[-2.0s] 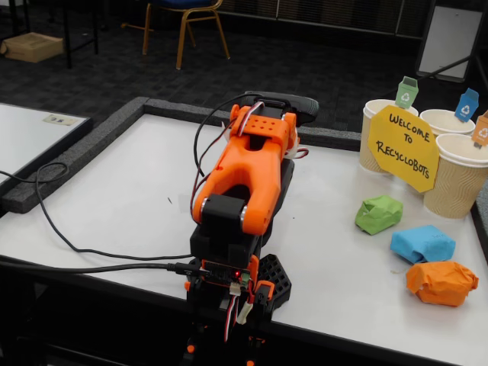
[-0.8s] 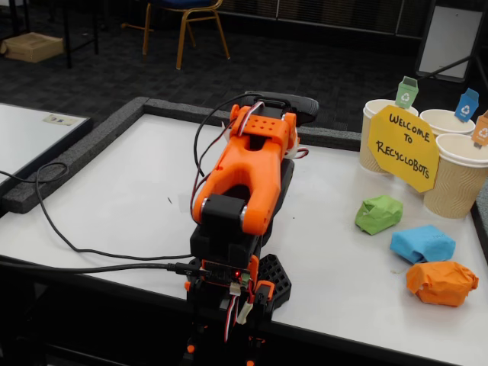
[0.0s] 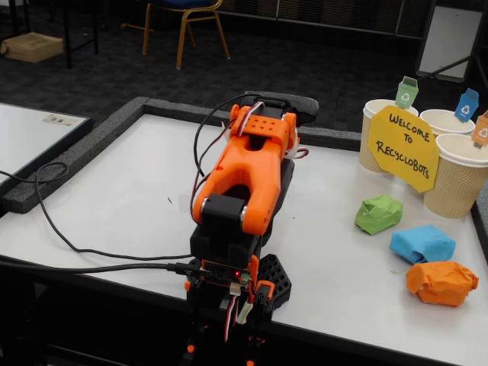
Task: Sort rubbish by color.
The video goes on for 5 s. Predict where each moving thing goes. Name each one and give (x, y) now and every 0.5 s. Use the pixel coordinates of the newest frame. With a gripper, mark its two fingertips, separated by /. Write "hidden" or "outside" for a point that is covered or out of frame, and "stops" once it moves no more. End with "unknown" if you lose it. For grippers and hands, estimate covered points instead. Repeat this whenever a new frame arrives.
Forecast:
gripper: (275, 193)/(278, 185) (275, 193)/(278, 186) (275, 193)/(278, 186) (275, 193)/(277, 186) (275, 192)/(277, 188) (277, 187)/(281, 176) (308, 125)/(313, 115) (345, 113)/(352, 102) (368, 121)/(377, 110) (377, 128)/(387, 117) (371, 146)/(379, 137)

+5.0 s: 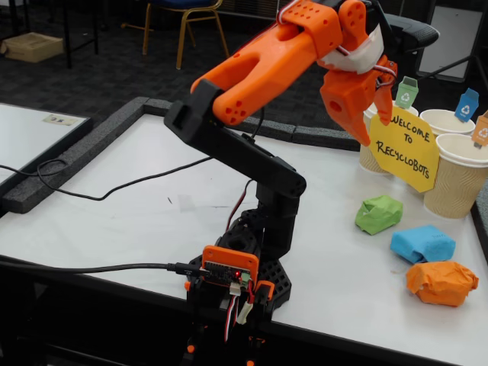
green crumpled paper: (379, 214) (379, 214) (379, 214) (379, 215) (380, 215) (381, 214) (383, 214) (380, 220) (377, 227) stops
gripper: (371, 146)/(379, 137) (374, 147)/(381, 139) (380, 169)/(389, 160) (379, 201)/(389, 192) (374, 217)/(387, 205) (377, 217)/(384, 210) (382, 212)/(382, 212) (405, 156)/(405, 156) (392, 166)/(396, 162) (397, 185)/(407, 176) (408, 185)/(421, 180)

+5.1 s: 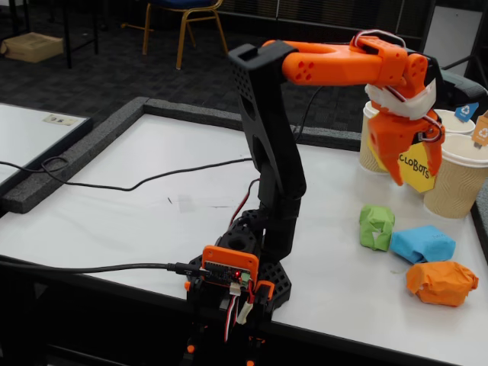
green crumpled paper: (377, 227) (377, 227) (377, 227) (376, 227) (384, 212) (418, 157) (436, 96) (426, 63) (399, 56) (390, 72) (399, 87)
gripper: (405, 186)/(418, 183) (384, 202)/(406, 200) (357, 221)/(384, 223) (357, 236)/(379, 238) (370, 231)/(375, 231) (408, 183)/(412, 182) (436, 106)/(441, 103) (433, 69)/(438, 66) (387, 67)/(391, 64) (387, 77)/(391, 74) (393, 102)/(396, 100)

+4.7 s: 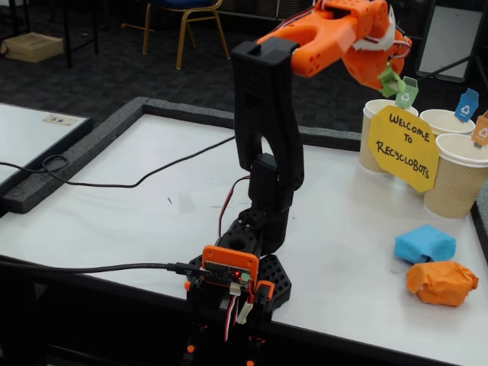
green crumpled paper: (391, 80) (404, 92) (409, 95) (412, 95) (412, 87) (411, 78) (411, 73) hidden hidden hidden hidden
gripper: (387, 87)/(390, 84) (400, 99)/(403, 97) (403, 98)/(407, 95) (412, 100)/(415, 98) (412, 65)/(416, 62) (412, 63)/(416, 60) (403, 75)/(406, 72) (399, 85)/(422, 65) (405, 108)/(410, 105) (398, 89)/(399, 89) (390, 88)/(391, 88)

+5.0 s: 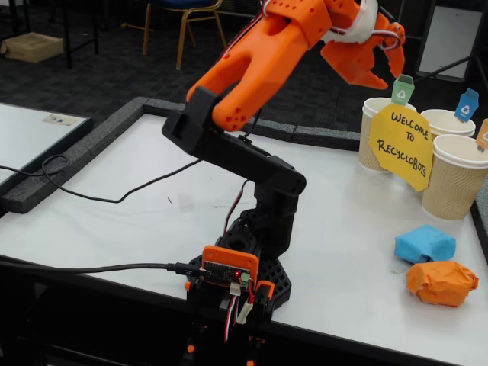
gripper: (390, 88)/(391, 88) (418, 134)/(419, 134) (442, 159)/(445, 158) (439, 187)/(442, 186) (423, 204)/(429, 203) (410, 208)/(416, 207) (423, 220)/(429, 219) (420, 226)/(443, 229) (412, 242)/(443, 249) (409, 239)/(443, 247) (397, 248)/(431, 257)

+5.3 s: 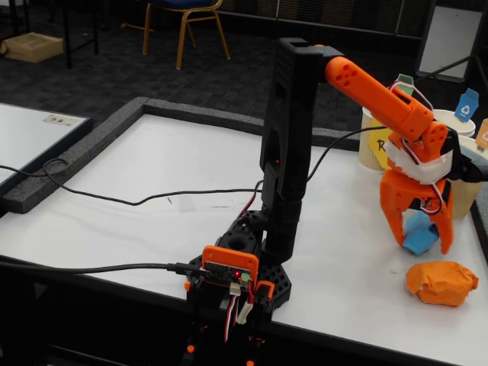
blue crumpled paper: (422, 232) (417, 222) (428, 198) (447, 132) (458, 70) (437, 36) (410, 32) (395, 34) (396, 42) (408, 49) (429, 69)
gripper: (404, 246)/(424, 251) (406, 244)/(408, 245) (420, 226)/(422, 227) (445, 162)/(448, 162) (458, 108)/(461, 108) (443, 62)/(446, 60) (413, 58)/(415, 57) (396, 60)/(398, 58) (397, 72)/(399, 71) (406, 76)/(408, 75) (428, 91)/(429, 90)

